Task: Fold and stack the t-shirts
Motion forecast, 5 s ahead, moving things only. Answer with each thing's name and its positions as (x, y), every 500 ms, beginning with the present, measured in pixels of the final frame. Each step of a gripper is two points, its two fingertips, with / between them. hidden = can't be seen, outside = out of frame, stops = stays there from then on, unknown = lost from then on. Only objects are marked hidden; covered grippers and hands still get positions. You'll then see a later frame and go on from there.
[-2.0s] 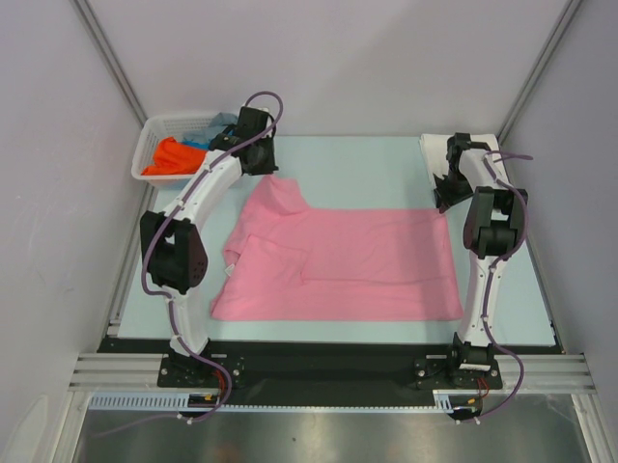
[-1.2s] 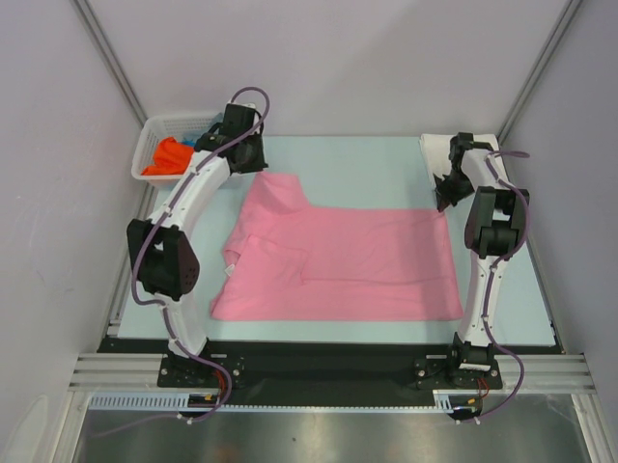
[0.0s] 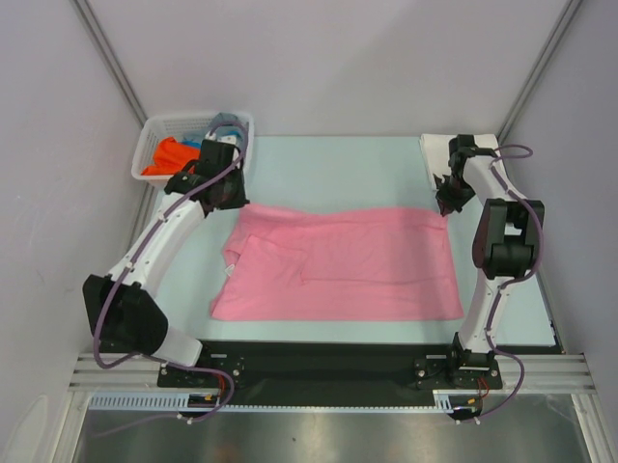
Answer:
pink t-shirt: (336, 264) (337, 271) (338, 277) stops
robot's left gripper: (242, 201)/(242, 201) (230, 227)/(230, 227) (222, 252)/(222, 252) (220, 267)/(220, 267) (220, 279)/(220, 279) (221, 288)/(221, 288) (222, 297)/(222, 297) (212, 304)/(229, 294) (214, 243)/(233, 237) (226, 229)/(238, 225) (229, 237)/(239, 232)
robot's right gripper: (445, 215)/(445, 215) (450, 226)/(450, 226) (453, 251)/(453, 251) (454, 267)/(454, 267) (453, 272)/(453, 272) (453, 273)/(453, 273) (453, 273)/(453, 273) (453, 273)/(457, 276) (445, 241)/(468, 254) (447, 236)/(460, 244) (444, 235)/(457, 244)

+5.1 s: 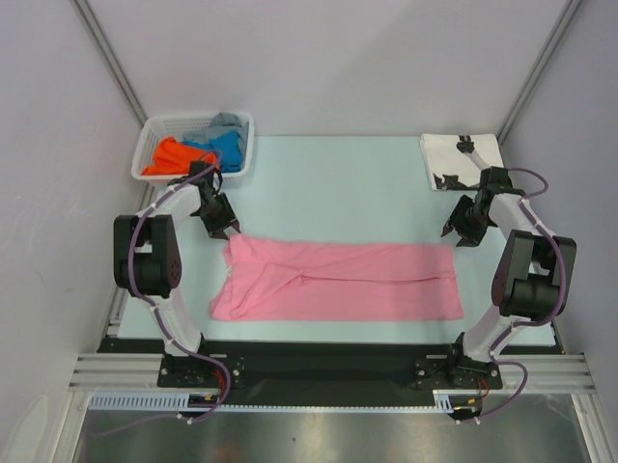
robot's left gripper: (229, 237)/(239, 231) (226, 239)/(236, 233) (228, 237)/(228, 237) (229, 233)/(229, 233) (229, 233)/(229, 233) (229, 233)/(229, 233) (226, 236)/(226, 236) (213, 233)/(227, 223) (259, 230)/(263, 229) (260, 237)/(263, 236) (260, 239)/(262, 238)
robot's right gripper: (444, 235)/(457, 244) (442, 236)/(456, 246) (440, 244)/(456, 253) (439, 243)/(453, 252) (442, 243)/(451, 248) (450, 240)/(450, 240) (455, 241)/(455, 241) (452, 233)/(463, 240) (446, 240)/(453, 244) (446, 258)/(458, 271) (448, 261)/(452, 271)

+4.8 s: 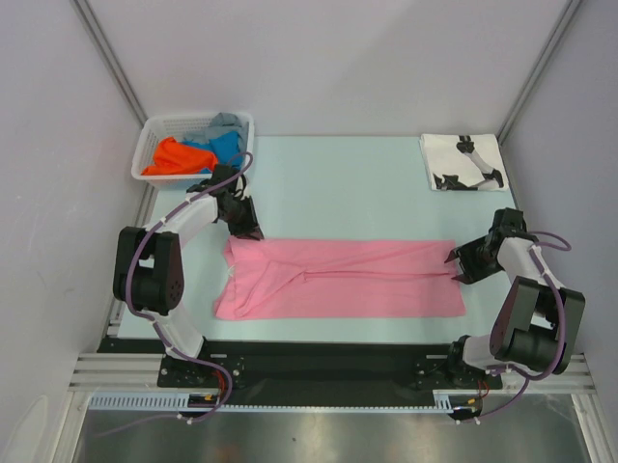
robot's left gripper: (260, 238)/(263, 237) (256, 237)/(259, 236) (227, 231)/(235, 228) (225, 242)/(232, 239) (224, 254)/(233, 251) (225, 245)/(236, 240) (224, 245)/(235, 240) (225, 246)/(236, 241) (228, 247)/(240, 243) (274, 258)/(286, 258) (272, 258)/(283, 259)
robot's right gripper: (447, 262)/(454, 276) (448, 263)/(451, 272) (447, 266)/(451, 276) (447, 266)/(450, 276) (446, 272)/(447, 274) (448, 246)/(448, 246) (450, 260)/(450, 260) (454, 276)/(454, 276) (451, 275)/(460, 285) (437, 254)/(450, 264) (434, 255)/(447, 265)

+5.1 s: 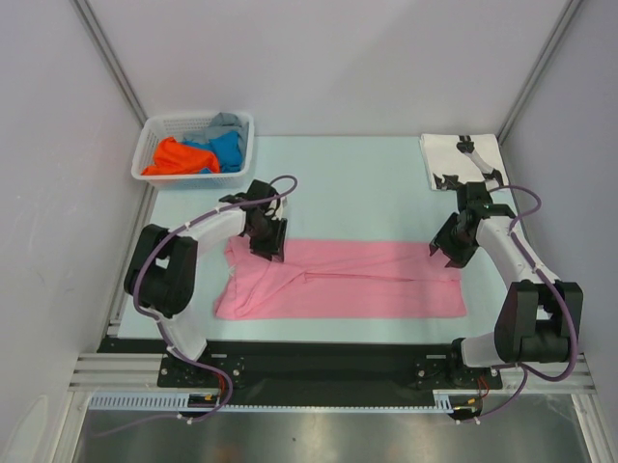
robot's left gripper: (273, 259)/(283, 259) (278, 264)/(279, 264) (297, 279)/(297, 279) (288, 298)/(304, 302) (255, 280)/(271, 279) (219, 267)/(238, 255) (232, 240)/(244, 232) (235, 234)/(238, 232) (229, 232)/(230, 232) (209, 235)/(227, 228) (222, 243)/(238, 236)
robot's right gripper: (433, 254)/(446, 264) (429, 254)/(443, 264) (408, 249)/(423, 257) (375, 258)/(390, 263) (329, 274)/(343, 276) (308, 296)/(323, 299) (299, 301)/(310, 304) (300, 307)/(301, 308) (302, 310)/(302, 310) (304, 308)/(315, 311) (400, 241)/(410, 246)

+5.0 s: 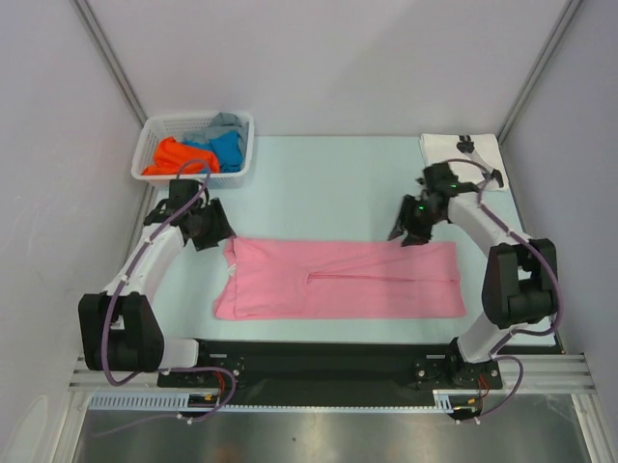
robot's left gripper: (219, 243)/(235, 236) (245, 246)/(255, 241) (228, 251)/(246, 240) (223, 302)/(235, 284) (213, 316)/(220, 296) (208, 320)/(214, 299) (208, 320)/(214, 299) (211, 310)/(218, 291) (216, 248)/(233, 234) (225, 225)/(241, 217) (228, 237)/(241, 232)
robot's right gripper: (390, 240)/(401, 245) (446, 264)/(446, 264) (435, 237)/(444, 241) (341, 203)/(362, 200) (258, 222)/(268, 214) (255, 238)/(262, 233) (247, 244)/(251, 241) (248, 246)/(249, 246) (249, 244)/(249, 244) (247, 242)/(247, 242) (246, 239)/(249, 239)

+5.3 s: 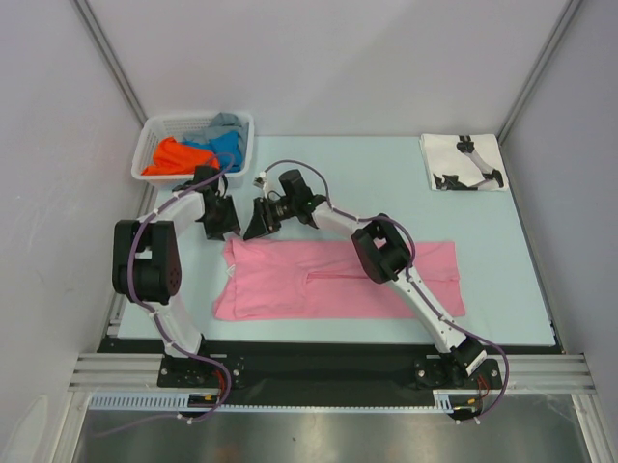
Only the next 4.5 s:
pink t-shirt: (339, 279) (339, 279) (339, 279) (339, 279) (339, 279) (339, 279) (339, 279) (337, 277) (337, 273) (347, 257)
robot's left gripper: (225, 239)/(238, 234) (221, 249)/(231, 246) (216, 237)/(227, 234) (219, 243)/(235, 238) (220, 237)/(237, 230) (226, 245)/(235, 241) (229, 236)/(229, 236) (229, 231)/(229, 231) (220, 234)/(233, 229) (200, 221)/(220, 213)
robot's right gripper: (244, 240)/(248, 240) (239, 241)/(245, 240) (241, 240)/(246, 240) (246, 238)/(251, 239) (245, 240)/(250, 240) (245, 241)/(249, 241) (243, 242)/(247, 243) (238, 245)/(241, 246) (241, 243)/(241, 243) (280, 203)/(280, 203)

